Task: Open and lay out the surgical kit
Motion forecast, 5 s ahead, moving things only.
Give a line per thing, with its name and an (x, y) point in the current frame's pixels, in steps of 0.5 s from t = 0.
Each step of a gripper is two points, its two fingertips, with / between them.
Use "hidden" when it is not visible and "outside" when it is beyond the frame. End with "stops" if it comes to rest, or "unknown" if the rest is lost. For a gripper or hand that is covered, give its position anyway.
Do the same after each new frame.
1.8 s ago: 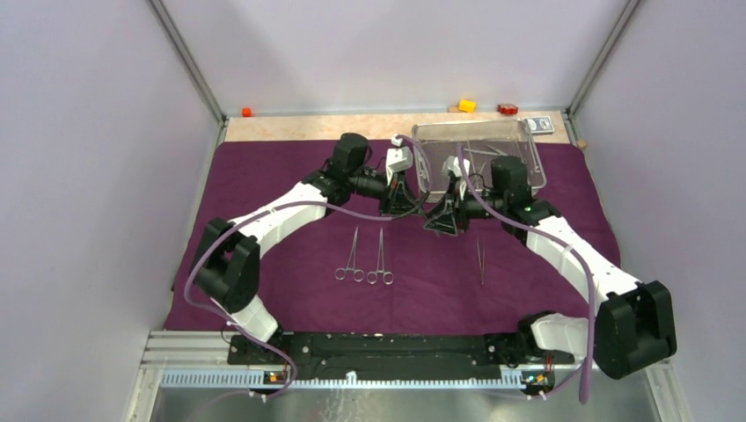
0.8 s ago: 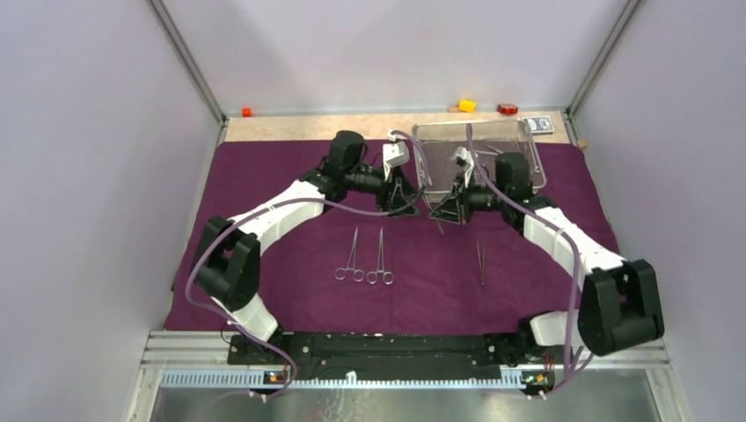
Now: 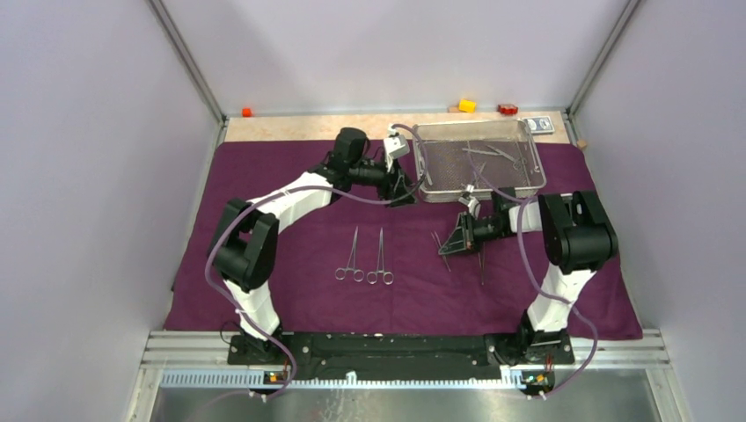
flat steel tweezers: (443, 252) (443, 254) (443, 254) (443, 254) (443, 254) (443, 254) (443, 254) (450, 257) (457, 260) (465, 261) (468, 263)
robot's left gripper: (414, 185)/(419, 201) (415, 183)/(420, 200) (415, 184)/(420, 201) (379, 171)/(396, 185) (349, 171)/(371, 182) (346, 171)/(368, 182) (348, 173)/(369, 184) (351, 176)/(371, 187) (360, 171)/(377, 184) stops
robot's right gripper: (439, 253)/(439, 253) (442, 249)/(445, 250) (443, 236)/(448, 236) (429, 233)/(436, 226) (429, 236)/(436, 229) (431, 237)/(435, 232) (433, 234)/(434, 234) (435, 227)/(435, 227) (446, 242)/(446, 242) (457, 238)/(457, 238) (464, 239)/(464, 239)

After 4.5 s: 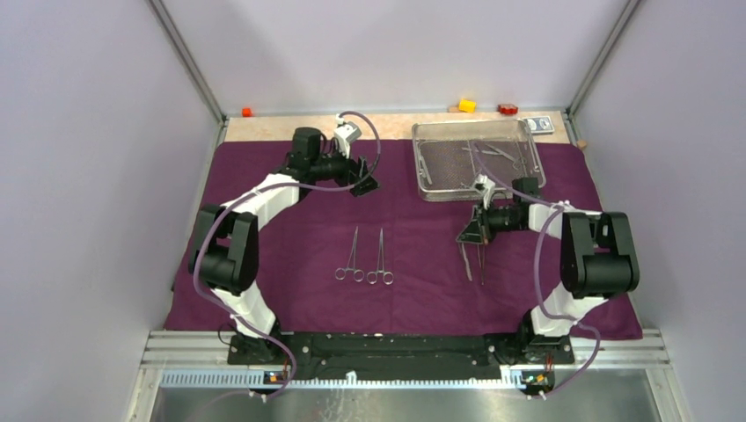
flat steel tweezers: (465, 261) (468, 263) (471, 264) (472, 265) (472, 265) (472, 266) (454, 251) (431, 222) (415, 222) (407, 227) (407, 227)
robot's left gripper: (363, 171)/(380, 185) (365, 173)/(381, 186) (367, 176)/(383, 189) (368, 176)/(383, 190) (368, 178)/(383, 191) (369, 179)/(383, 192) (373, 181)/(385, 195) (352, 144)/(370, 170) (361, 176)/(374, 202) (408, 220)/(405, 243) (409, 243)/(408, 247)
robot's right gripper: (457, 238)/(457, 238) (464, 239)/(464, 239) (468, 240)/(468, 240) (469, 240)/(470, 240) (469, 239)/(470, 238) (466, 242)/(466, 241) (453, 230)/(453, 230) (433, 201)/(433, 201) (409, 209)/(409, 209) stops

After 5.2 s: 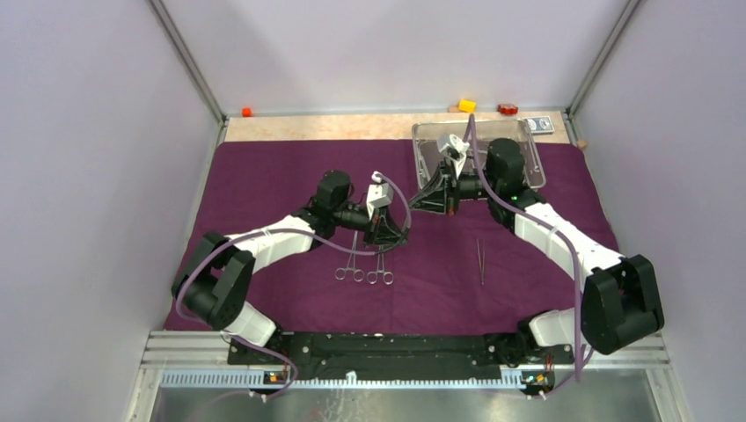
flat steel tweezers: (407, 226) (410, 213) (416, 205) (421, 198) (426, 205) (440, 236) (447, 257) (453, 259) (460, 260) stops
robot's left gripper: (408, 242)/(408, 242) (405, 219)/(405, 219) (402, 214)/(402, 214) (402, 214)/(402, 214) (397, 211)/(403, 218) (390, 196)/(408, 225) (388, 195)/(406, 224) (390, 201)/(407, 230) (391, 203)/(407, 232) stops
robot's right gripper: (406, 204)/(406, 204) (408, 196)/(414, 185) (409, 192)/(417, 183) (410, 191)/(414, 187) (415, 191)/(415, 191) (441, 219)/(441, 219) (447, 253)/(447, 253) (456, 247)/(456, 247) (461, 246)/(461, 246) stops

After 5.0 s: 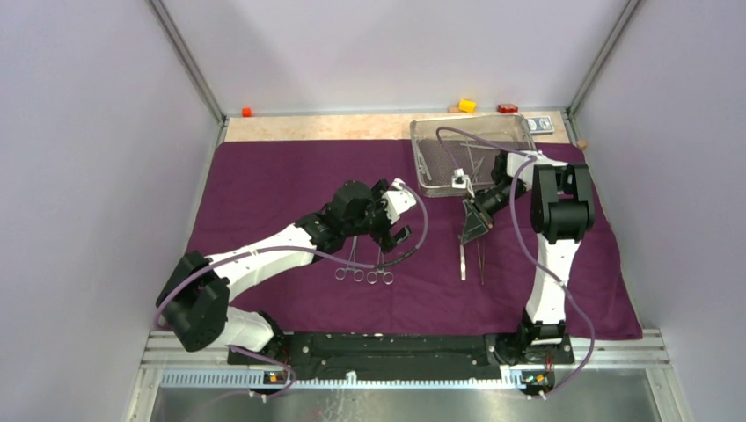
flat steel tweezers: (463, 262) (460, 263) (452, 253) (450, 254) (450, 254) (450, 255) (455, 256) (462, 257) (469, 260) (473, 267) (473, 268)
robot's left gripper: (393, 207)/(408, 236) (395, 209)/(409, 239) (430, 225)/(443, 246) (445, 244)/(454, 256) (452, 253)/(455, 256) (453, 255)/(453, 255) (452, 246)/(452, 246) (452, 251)/(452, 251) (470, 260)/(471, 260) (472, 267)/(473, 268) (472, 270)/(474, 270)
robot's right gripper: (462, 243)/(462, 242) (459, 242)/(459, 242) (454, 236)/(454, 236) (452, 236)/(452, 236) (452, 236)/(452, 236) (452, 237)/(452, 237) (460, 229)/(462, 226) (476, 215)/(483, 212) (501, 204)/(509, 202) stops

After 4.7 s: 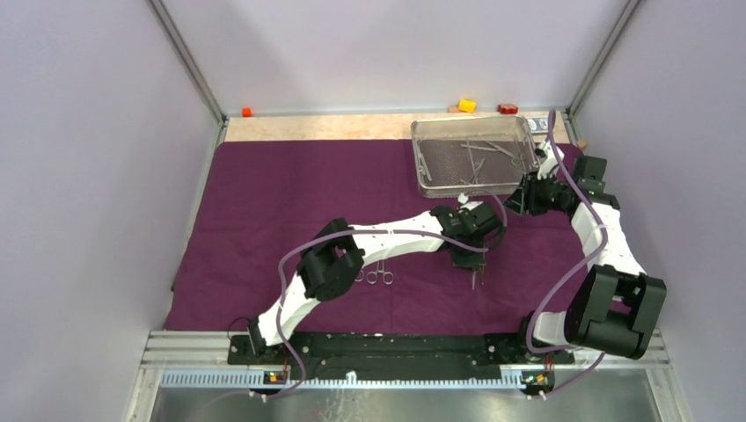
robot's left gripper: (473, 269)/(475, 269) (471, 269)/(473, 269) (469, 264)/(471, 264) (467, 267)/(471, 267) (468, 267)/(472, 266) (458, 261)/(469, 260) (442, 202)/(472, 214) (401, 187)/(421, 212) (407, 194)/(422, 221) stops
robot's right gripper: (505, 203)/(512, 202) (504, 203)/(511, 202) (502, 205)/(509, 204) (502, 205)/(509, 204) (502, 205)/(508, 204) (503, 201)/(510, 199) (502, 159)/(517, 156) (498, 138)/(513, 131) (489, 150)/(502, 143) (486, 145)/(495, 140) (488, 144)/(489, 144)

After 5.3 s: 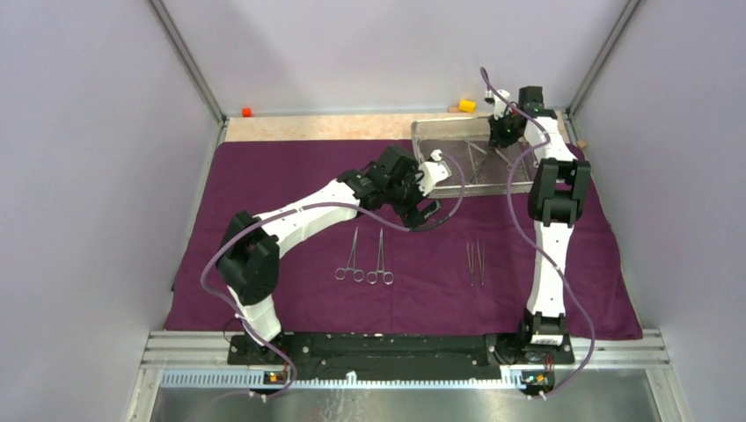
slim steel tweezers: (502, 155) (502, 153) (499, 149) (482, 156) (464, 163) (448, 167) (441, 171) stops
robot's left gripper: (410, 193)/(425, 221) (407, 187)/(423, 215) (408, 172)/(429, 194) (422, 162)/(446, 178) (435, 160)/(456, 169) (425, 172)/(436, 182) (436, 166)/(440, 176) (440, 169)/(442, 174) stops
robot's right gripper: (489, 146)/(489, 146) (489, 137)/(489, 137) (489, 132)/(489, 132) (477, 116)/(477, 116) (450, 137)/(450, 137) (443, 144)/(443, 144) (435, 146)/(435, 146) stops

